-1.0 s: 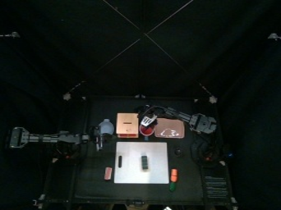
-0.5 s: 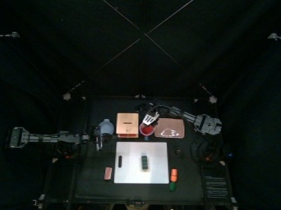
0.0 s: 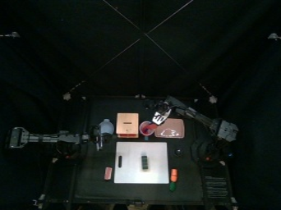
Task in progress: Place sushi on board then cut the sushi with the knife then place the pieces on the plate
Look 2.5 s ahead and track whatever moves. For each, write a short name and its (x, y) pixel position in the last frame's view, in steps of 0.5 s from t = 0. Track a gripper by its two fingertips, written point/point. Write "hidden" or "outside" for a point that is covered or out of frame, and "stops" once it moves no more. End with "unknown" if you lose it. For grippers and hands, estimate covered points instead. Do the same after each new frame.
red plastic knife: (151, 127) (157, 129) (153, 136) (149, 142) (147, 147) (146, 149)
left gripper: (117, 138)/(117, 136) (118, 136)/(118, 135) (122, 141)/(122, 136) (127, 147)/(127, 137) (132, 151)/(132, 138) (136, 153)/(136, 141)
right gripper: (155, 126)/(154, 124) (164, 130)/(164, 128) (161, 137)/(161, 135) (158, 143)/(158, 141) (155, 148)/(155, 146) (155, 149)/(155, 148)

